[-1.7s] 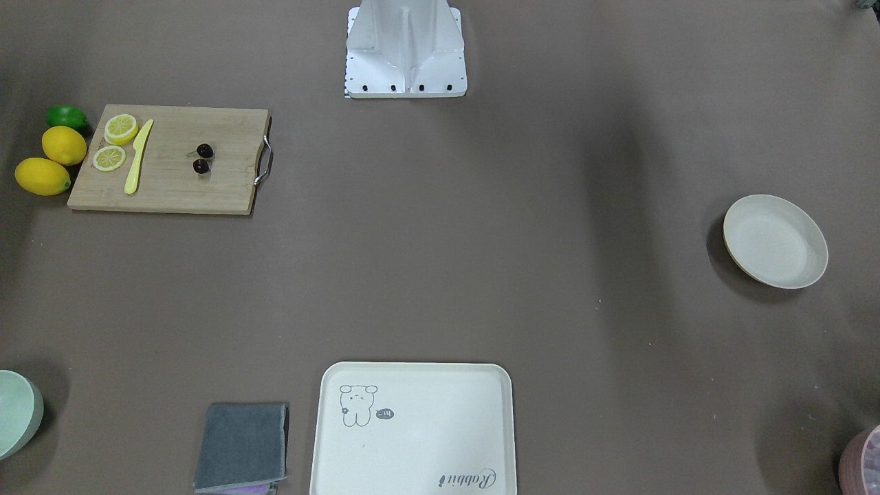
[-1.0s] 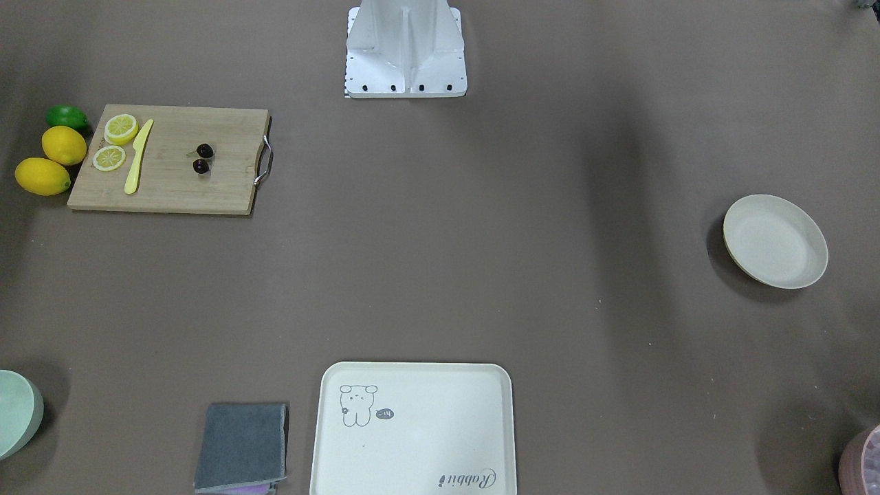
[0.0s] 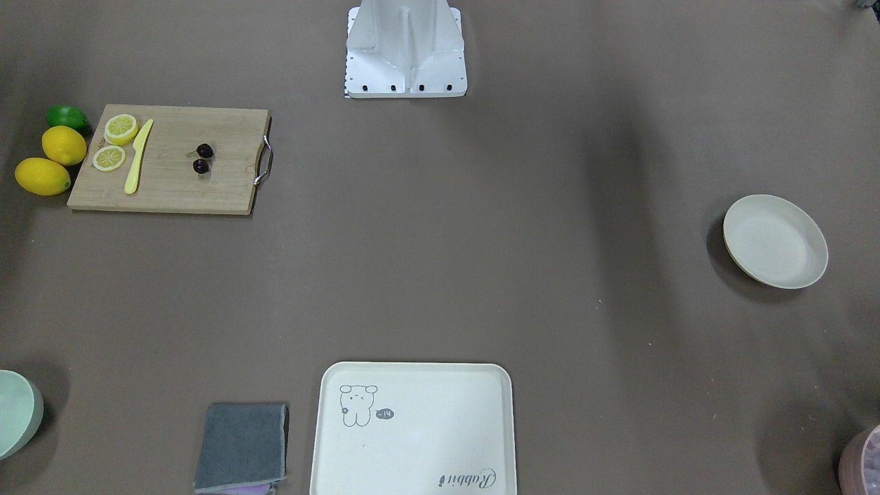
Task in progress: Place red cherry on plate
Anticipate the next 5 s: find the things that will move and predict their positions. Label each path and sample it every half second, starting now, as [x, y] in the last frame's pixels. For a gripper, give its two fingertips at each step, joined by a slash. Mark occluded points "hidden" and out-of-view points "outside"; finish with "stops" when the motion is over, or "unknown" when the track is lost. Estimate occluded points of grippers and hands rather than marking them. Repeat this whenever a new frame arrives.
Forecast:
round cream plate: [775, 241] [775, 241] [775, 241] [775, 241] [775, 241] [775, 241] [775, 241] [778, 244] [784, 251] [790, 259] [734, 259]
robot's left gripper: outside outside outside outside outside outside/[852, 225] [859, 235]/[815, 225] [831, 235]/[791, 223] [807, 233]/[798, 230] [825, 249]/[822, 249] [855, 275]/[852, 274]

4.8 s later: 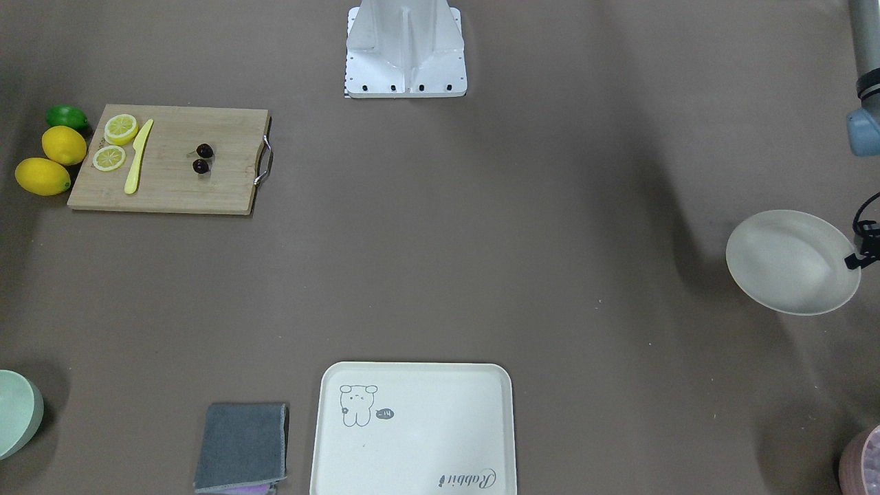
round cream plate: [793, 263] [675, 255] [556, 247] [448, 241] [426, 241] [406, 241] stops
robot's left gripper: [847, 265]/[845, 264] [836, 282]/[834, 282] [652, 269]/[650, 268] [493, 232]/[490, 232] [454, 232]/[452, 232] [470, 228]/[454, 227] [549, 248]/[505, 247] [637, 280]/[585, 277] [658, 286]/[605, 283] stops
robot's right gripper: outside outside outside outside outside outside outside [109, 170]/[60, 171] [182, 149]/[136, 149] [208, 151]/[163, 150] [222, 171]/[180, 170]

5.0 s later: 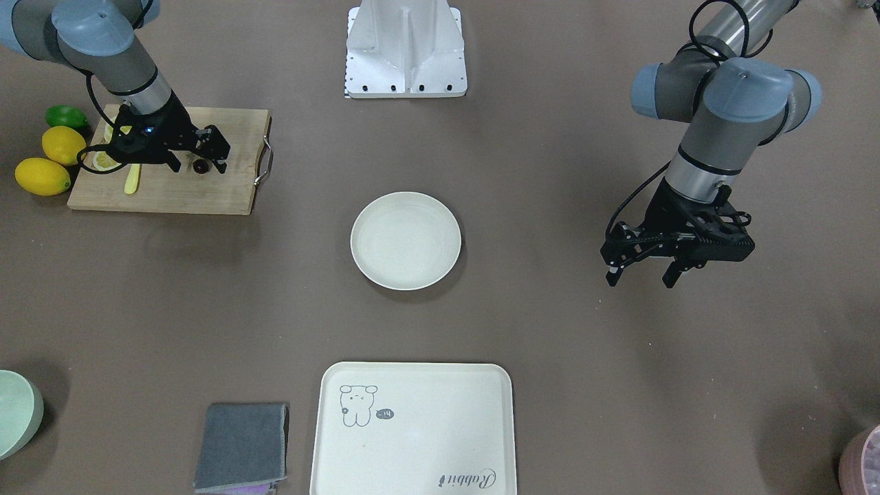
pair of dark red cherries: [202, 158] [202, 158] [202, 158] [204, 158] [216, 159] [249, 169] [313, 194] [377, 219] [408, 231] stops
robot's left gripper: [664, 285]/[612, 283] [663, 285]/[611, 283] [662, 286]/[610, 284] [665, 288]/[612, 284] [666, 287]/[613, 284] [674, 287]/[621, 285] [692, 290]/[639, 289] [706, 295]/[653, 296] [710, 297]/[657, 298] [729, 293]/[677, 296] [852, 287]/[791, 289]
robot's right gripper: [222, 172]/[180, 171] [223, 172]/[181, 171] [218, 169]/[179, 167] [213, 169]/[194, 168] [211, 165]/[200, 165] [271, 179]/[259, 179] [372, 225]/[360, 226] [407, 244]/[396, 245] [420, 237]/[398, 239] [405, 219]/[353, 221] [215, 230]/[153, 232]

